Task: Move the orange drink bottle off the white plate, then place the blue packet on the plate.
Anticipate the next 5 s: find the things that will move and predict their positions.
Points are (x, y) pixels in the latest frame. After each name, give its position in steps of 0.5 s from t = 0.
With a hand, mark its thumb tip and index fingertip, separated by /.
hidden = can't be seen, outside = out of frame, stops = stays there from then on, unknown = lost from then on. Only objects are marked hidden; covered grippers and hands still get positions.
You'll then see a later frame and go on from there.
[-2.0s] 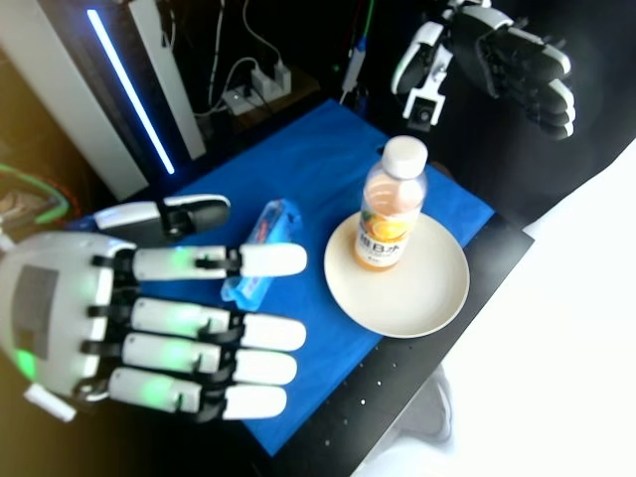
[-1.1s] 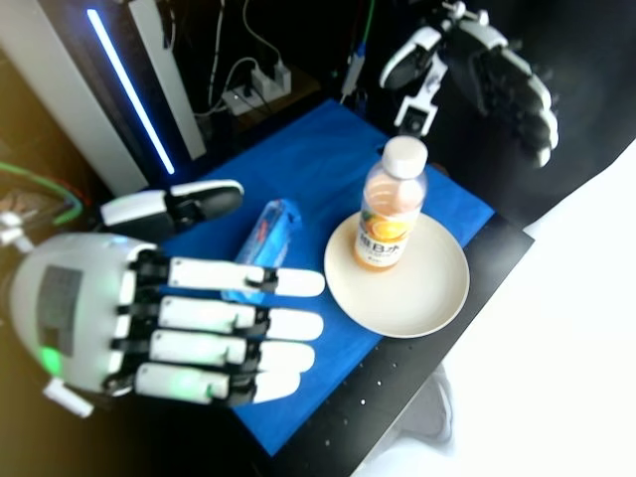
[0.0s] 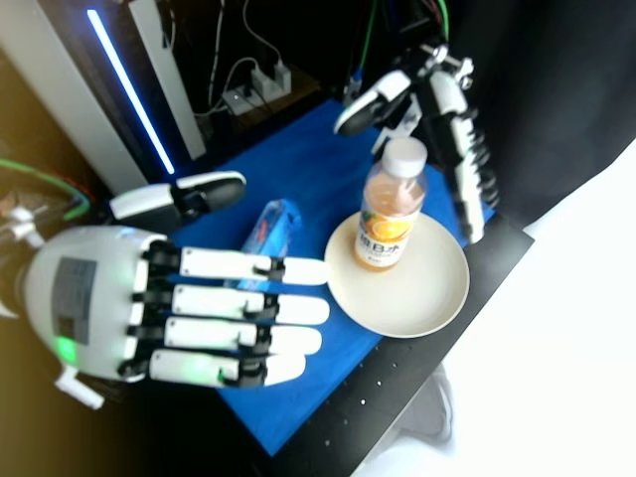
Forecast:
orange drink bottle: (390, 206) (390, 206) (390, 206) (382, 173) (375, 140) (367, 115) (354, 120) (352, 129) (352, 134) (348, 133) (347, 132)
left robot hand: (243, 186)/(327, 272) (244, 180)/(327, 260) (240, 166)/(327, 249) (240, 163)/(327, 248) (240, 161)/(328, 247) (240, 159)/(328, 245) (240, 158)/(328, 245) (238, 155)/(327, 245) (236, 153)/(326, 246) stops
right robot hand: (338, 130)/(474, 229) (322, 129)/(458, 248) (345, 192)/(413, 223) (335, 160)/(389, 183) (325, 129)/(365, 143) (315, 104)/(343, 113) (304, 107)/(327, 119) (303, 117)/(327, 131) (305, 120)/(337, 143) (302, 102)/(359, 149) (297, 63)/(389, 142)

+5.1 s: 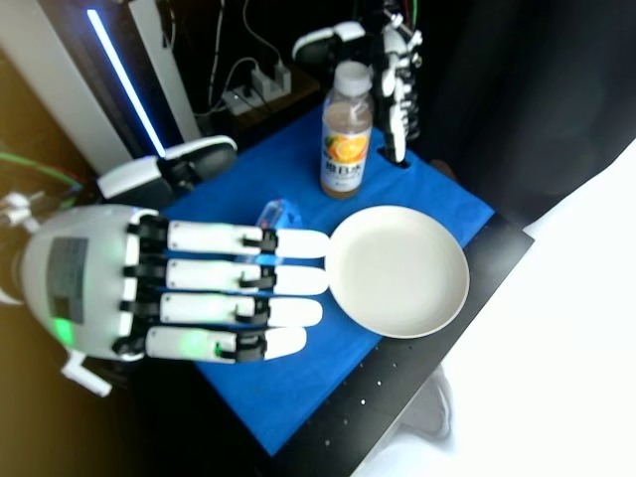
blue wipes packet: (262, 255) (262, 255) (262, 255) (262, 255) (262, 255) (262, 255) (274, 248) (294, 236) (331, 227) (362, 229) (379, 240)
left robot hand: (235, 149)/(327, 243) (240, 172)/(343, 229) (239, 187)/(352, 213) (228, 198)/(341, 219) (225, 213)/(333, 238) (233, 233)/(319, 261) (252, 234)/(314, 255) (278, 221)/(323, 234) (313, 210)/(355, 221) (348, 212)/(389, 220) (356, 211)/(418, 213)
right robot hand: (296, 56)/(395, 141) (306, 21)/(406, 116) (322, 1)/(429, 99) (334, 0)/(454, 89) (341, 2)/(469, 84) (345, 4)/(474, 83) (346, 2)/(473, 83) (345, 0)/(467, 86) (345, 1)/(468, 85) (343, 3)/(464, 87) (341, 5)/(461, 88)

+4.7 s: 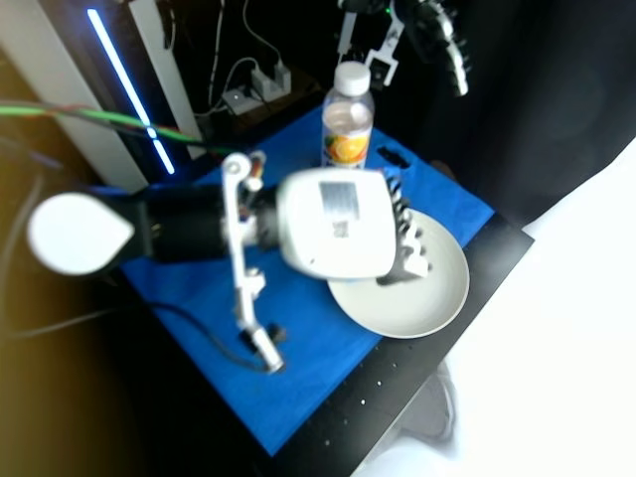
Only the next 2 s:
blue wipes packet: (372, 231) (383, 247) (395, 263) (401, 273) (401, 273)
left robot hand: (360, 214)/(401, 219) (353, 209)/(429, 209) (347, 204)/(457, 200) (319, 171)/(457, 156) (283, 124)/(433, 98)
right robot hand: (341, 5)/(461, 88) (342, 5)/(461, 88) (342, 4)/(460, 88) (359, 2)/(478, 62) (383, 0)/(506, 25)

